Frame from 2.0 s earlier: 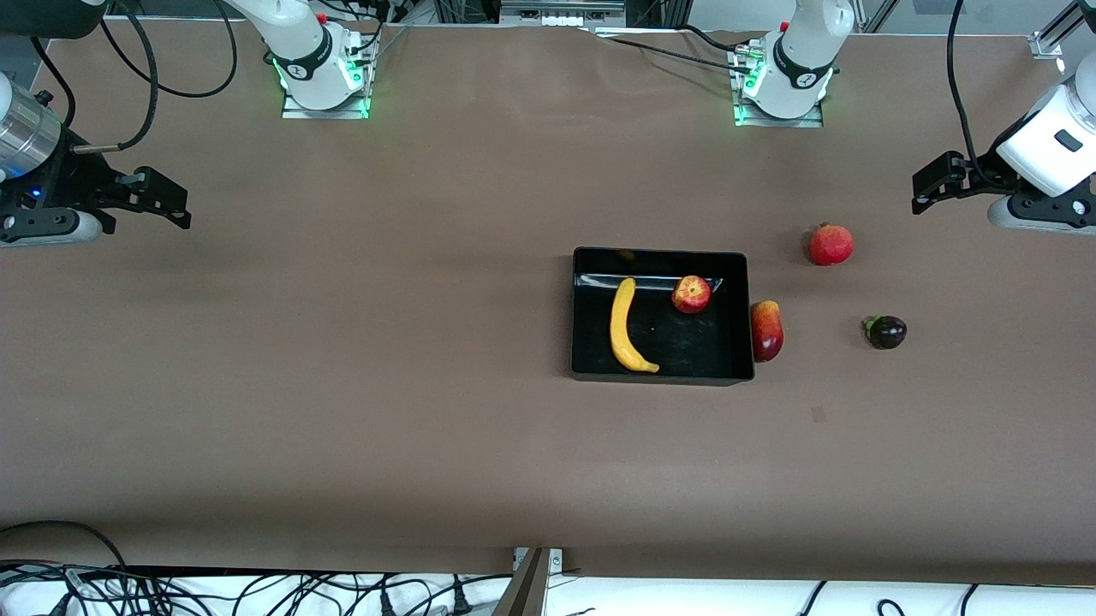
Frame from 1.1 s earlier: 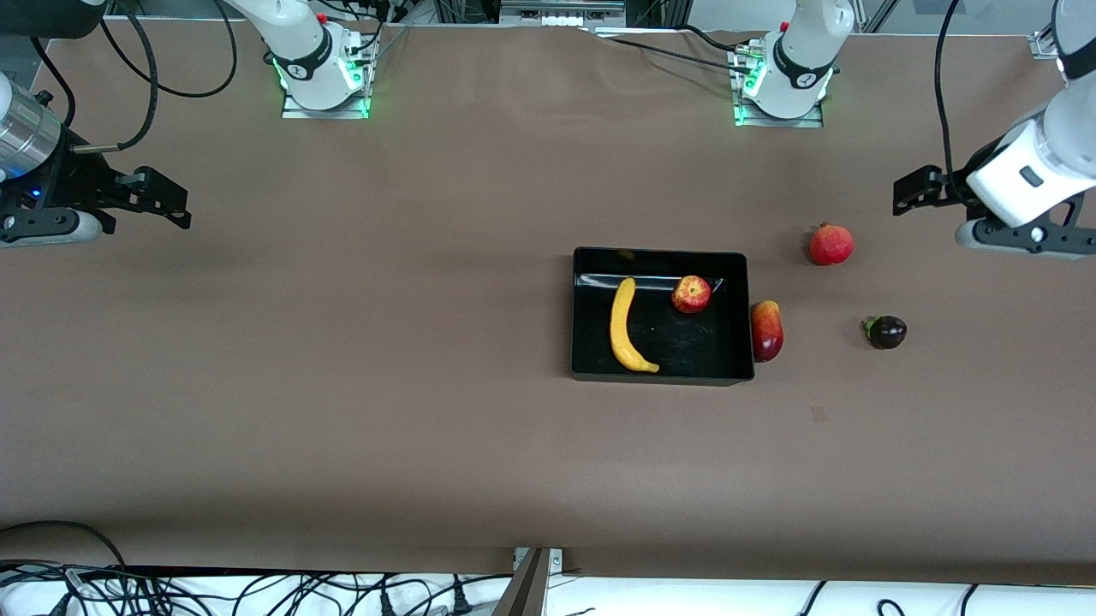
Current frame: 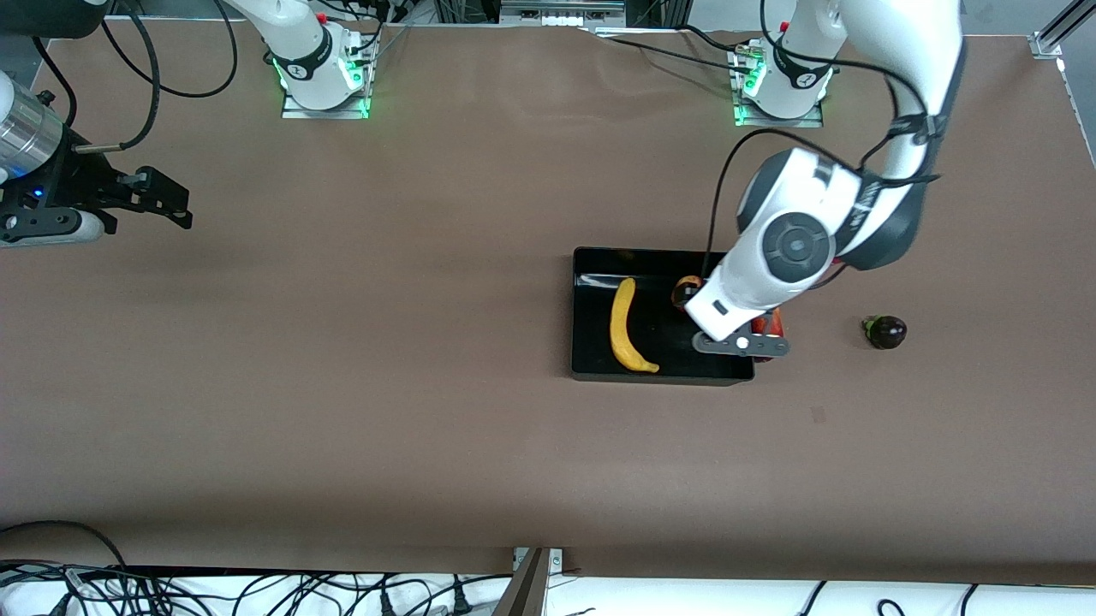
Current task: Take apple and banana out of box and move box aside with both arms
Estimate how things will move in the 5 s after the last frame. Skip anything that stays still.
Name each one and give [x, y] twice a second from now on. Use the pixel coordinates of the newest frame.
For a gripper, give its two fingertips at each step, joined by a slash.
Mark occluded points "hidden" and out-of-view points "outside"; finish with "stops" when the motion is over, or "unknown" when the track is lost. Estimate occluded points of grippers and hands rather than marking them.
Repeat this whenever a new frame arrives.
red-yellow apple: [692, 294] hidden hidden hidden hidden hidden [827, 308] stops
robot's left gripper: [689, 305]/[742, 307] [671, 299]/[717, 302] [663, 293]/[706, 298] [673, 299]/[704, 302] [702, 308]/[736, 310] [821, 314]/[854, 321] [811, 306]/[840, 313] [794, 310]/[841, 319] [710, 289]/[763, 291] [631, 299]/[679, 301] [599, 306]/[643, 311]

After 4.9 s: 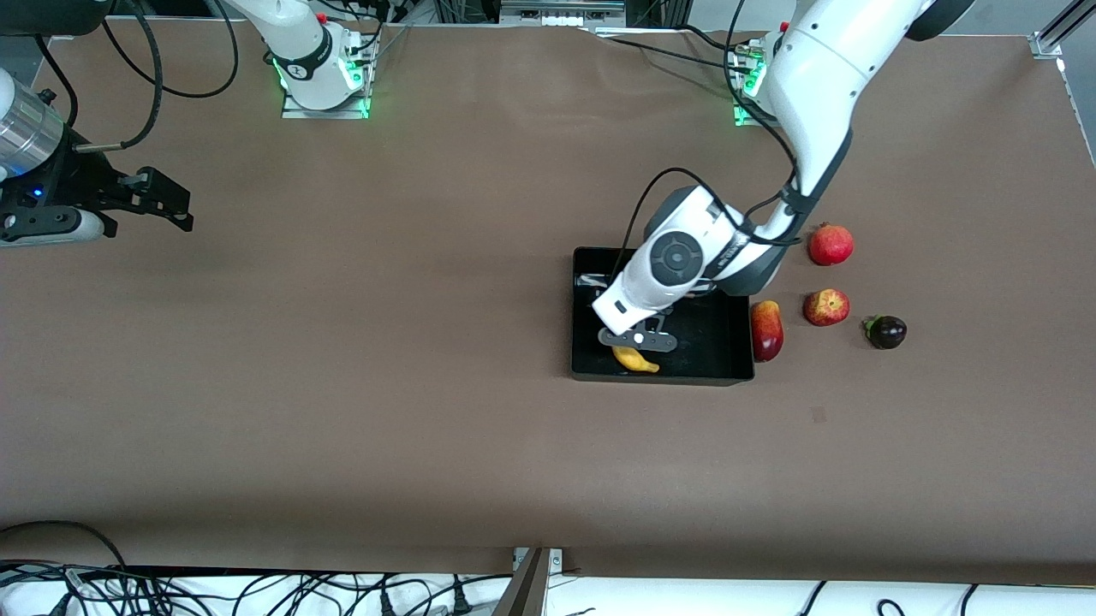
yellow banana: [625, 329] [625, 329] [633, 332] [699, 346] [829, 394] [827, 416] stops
robot's left gripper: [600, 306]/[644, 311] [602, 306]/[637, 310] [610, 313]/[627, 314] [659, 322]/[678, 321] [805, 368]/[825, 371] [808, 391]/[836, 395] [840, 378]/[899, 388] [896, 265]/[967, 269] [903, 226]/[971, 226] [903, 228]/[971, 228] [921, 236]/[990, 234]
robot's right gripper: [117, 231]/[187, 225] [117, 231]/[187, 225] [117, 231]/[187, 225] [117, 231]/[187, 225] [118, 231]/[187, 226] [144, 247]/[211, 240] [210, 251]/[275, 238] [369, 278]/[426, 272] [515, 294]/[565, 294] [548, 300]/[594, 298] [564, 308]/[577, 307]

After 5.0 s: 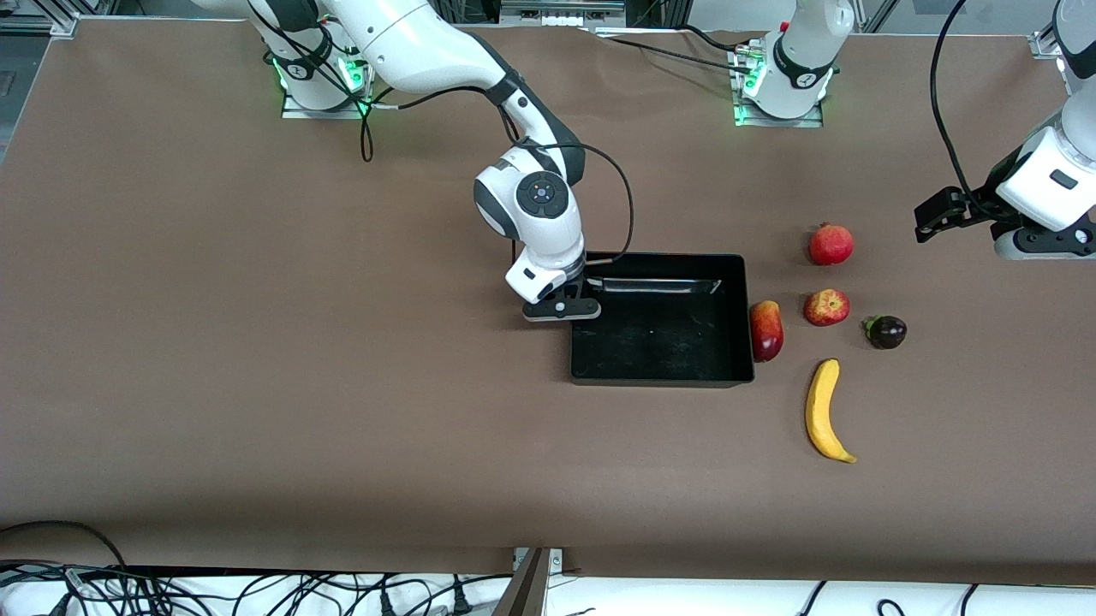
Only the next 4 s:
black plastic box: [663, 320] [603, 331] [473, 333] [346, 325] [334, 318] stops
robot's right gripper: [565, 308]/[576, 308] [536, 319]/[537, 319] [369, 334]/[370, 333] [252, 317]/[253, 317] [256, 311]/[257, 311] [255, 309]/[266, 309] [222, 311]/[268, 303] [133, 255]/[193, 243] [75, 203]/[145, 189]

